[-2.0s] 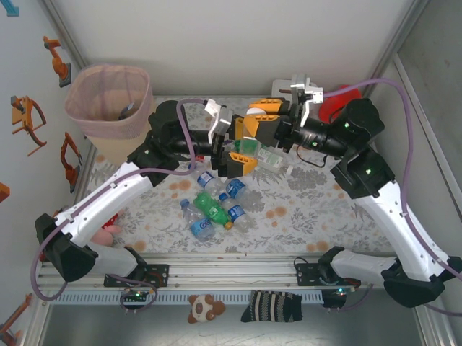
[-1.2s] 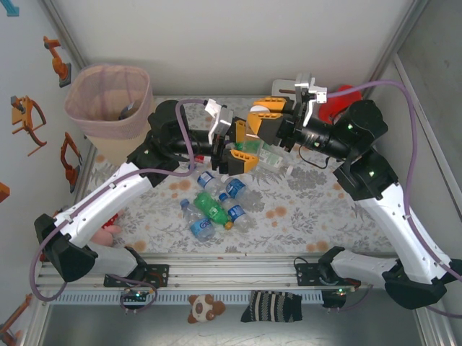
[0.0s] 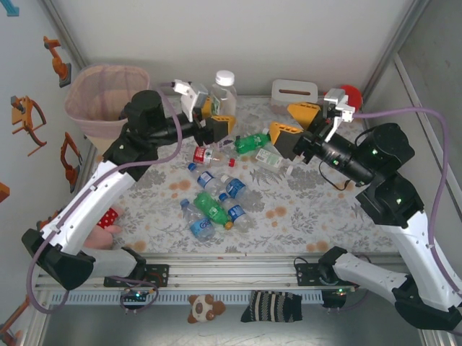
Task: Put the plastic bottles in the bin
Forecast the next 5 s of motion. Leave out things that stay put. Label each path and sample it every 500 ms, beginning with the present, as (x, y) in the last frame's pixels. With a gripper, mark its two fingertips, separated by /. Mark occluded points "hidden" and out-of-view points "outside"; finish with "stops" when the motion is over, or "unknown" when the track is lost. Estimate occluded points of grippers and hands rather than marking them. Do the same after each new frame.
clear bottle with white cap and green label: (222, 108) (154, 76) (110, 71) (107, 79) (111, 83) (117, 94) (120, 105) (118, 109) (115, 110) hidden hidden
robot's left gripper: (223, 106)/(233, 121) (156, 80)/(173, 84) (109, 80)/(126, 75) (101, 86)/(109, 70) (111, 92)/(113, 73) (120, 107)/(121, 89) (126, 116)/(127, 94) (121, 107)/(122, 84) (120, 99)/(125, 77) (132, 100)/(139, 85) (141, 108)/(149, 96)
robot's right gripper: (273, 124)/(288, 108) (271, 126)/(288, 112) (270, 125)/(288, 112) (276, 127)/(295, 114) (284, 129)/(304, 117) (286, 130)/(306, 119) (288, 131)/(308, 120) (280, 126)/(303, 120) (273, 129)/(296, 128) (263, 145)/(282, 140) (266, 162)/(285, 149)

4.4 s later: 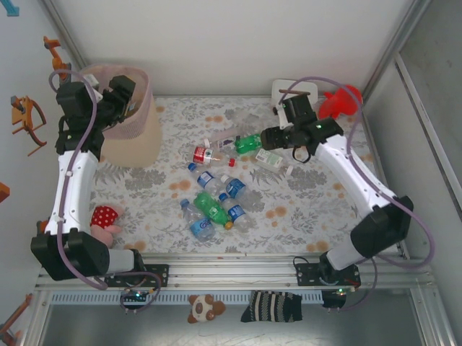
clear bottle with white cap and white label: (272, 161) (272, 161) (272, 161) (270, 162) (270, 162) (257, 162) (240, 163) (232, 172) (226, 181) stops
robot's left gripper: (128, 99)/(135, 83) (140, 108)/(148, 96) (144, 107)/(149, 94) (144, 105)/(149, 92) (147, 105)/(151, 92) (159, 101)/(167, 93) (181, 111)/(190, 115) (211, 148)/(218, 158) (221, 164)/(227, 174) (222, 166)/(227, 177) (225, 167)/(229, 181)
robot's right gripper: (266, 140)/(286, 137) (264, 162)/(284, 149) (267, 167)/(285, 155) (270, 179)/(284, 170) (271, 179)/(283, 172) (268, 166)/(281, 157) (255, 169)/(260, 151) (249, 168)/(244, 151) (249, 166)/(240, 151) (248, 168)/(239, 153) (247, 171)/(238, 156)

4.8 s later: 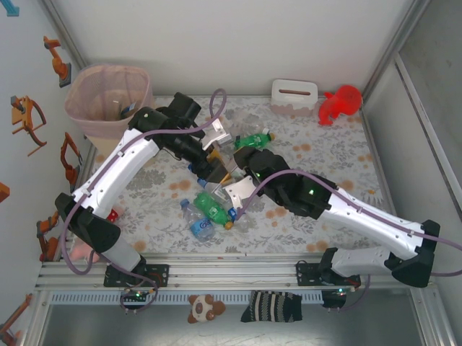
clear bottle with white cap and white label: (226, 184) (226, 185) (225, 185) (224, 181) (216, 167) (186, 129) (148, 92) (122, 77) hidden (115, 108) (115, 108)
robot's left gripper: (224, 166)/(228, 179) (226, 170)/(229, 183) (226, 173)/(227, 185) (224, 174)/(225, 184) (207, 152)/(211, 160) (195, 131)/(200, 137) (122, 81)/(131, 82) (116, 87)/(123, 86) (124, 107)/(132, 105) (120, 100)/(132, 97) (127, 101)/(140, 100)
robot's right gripper: (247, 170)/(239, 155) (246, 174)/(237, 159) (243, 173)/(238, 156) (244, 174)/(239, 156) (253, 171)/(254, 147) (254, 169)/(259, 145) (253, 168)/(259, 144) (253, 168)/(259, 144) (255, 169)/(261, 145) (253, 163)/(265, 140) (246, 160)/(264, 149)

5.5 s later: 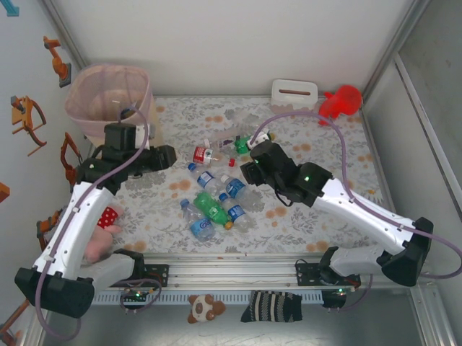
water bottle with light blue label: (198, 221) (198, 221) (198, 221) (198, 221) (197, 217) (180, 194) (152, 146) (128, 106) (118, 96) (121, 107) hidden
robot's left gripper: (160, 156)/(173, 154) (171, 193)/(182, 187) (178, 208)/(188, 199) (182, 208)/(191, 200) (184, 199)/(189, 195) (168, 168)/(175, 166) (145, 112)/(153, 113) (117, 57)/(128, 59) (110, 60)/(119, 61) (127, 92)/(135, 93) (131, 106)/(142, 107)
robot's right gripper: (247, 165)/(265, 157) (249, 169)/(266, 161) (248, 171)/(265, 163) (248, 172)/(266, 164) (252, 172)/(269, 165) (253, 171)/(271, 164) (255, 169)/(273, 162) (257, 169)/(275, 162) stops

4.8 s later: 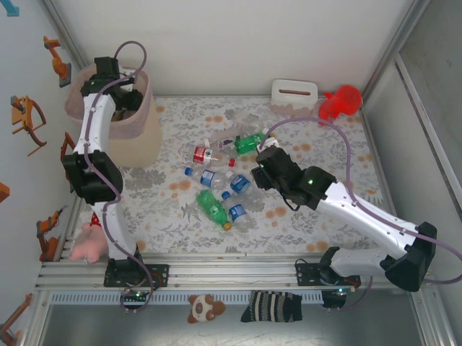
green bottle with yellow cap: (213, 209) (213, 209) (213, 209) (213, 209) (213, 209) (213, 209) (216, 203) (220, 194) (229, 197) (228, 192) (229, 185)
robot's left gripper: (132, 102)/(139, 103) (131, 107)/(144, 108) (122, 88)/(138, 89) (120, 83)/(137, 83) (128, 96)/(145, 95) (135, 89)/(152, 90) (136, 89)/(154, 90) (162, 103)/(177, 110) (194, 139)/(205, 152) (221, 169)/(228, 188) (223, 181)/(229, 200)
robot's right gripper: (259, 170)/(277, 163) (258, 171)/(277, 164) (249, 178)/(265, 171) (226, 208)/(238, 200) (218, 225)/(230, 217) (221, 228)/(231, 221) (225, 228)/(232, 223) (241, 209)/(244, 202) (255, 191)/(253, 184) (253, 178)/(249, 172) (252, 170)/(248, 165)

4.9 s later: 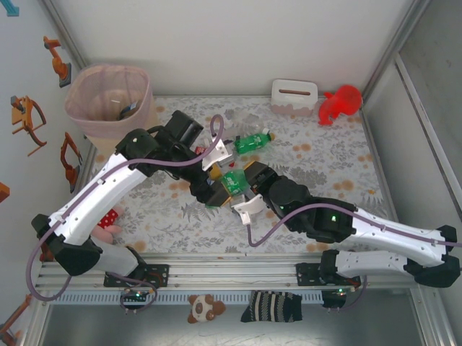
green bottle with yellow cap: (229, 185) (232, 182) (232, 181) (232, 179) (225, 166) (195, 128) (146, 81) (114, 70) (106, 91) (116, 104) (121, 105)
robot's left gripper: (223, 179)/(229, 199) (225, 184)/(229, 204) (226, 185)/(228, 201) (225, 184)/(227, 200) (217, 172)/(222, 188) (189, 138)/(201, 149) (141, 94)/(158, 100) (105, 80)/(123, 83) (98, 99)/(115, 102) (111, 121)/(126, 122) (108, 112)/(127, 114)
robot's right gripper: (252, 170)/(249, 165) (253, 169)/(250, 163) (255, 169)/(251, 163) (257, 172)/(251, 162) (266, 183)/(265, 157) (267, 172)/(290, 149) (269, 158)/(297, 142) (259, 161)/(284, 145) (253, 160)/(278, 144) stops

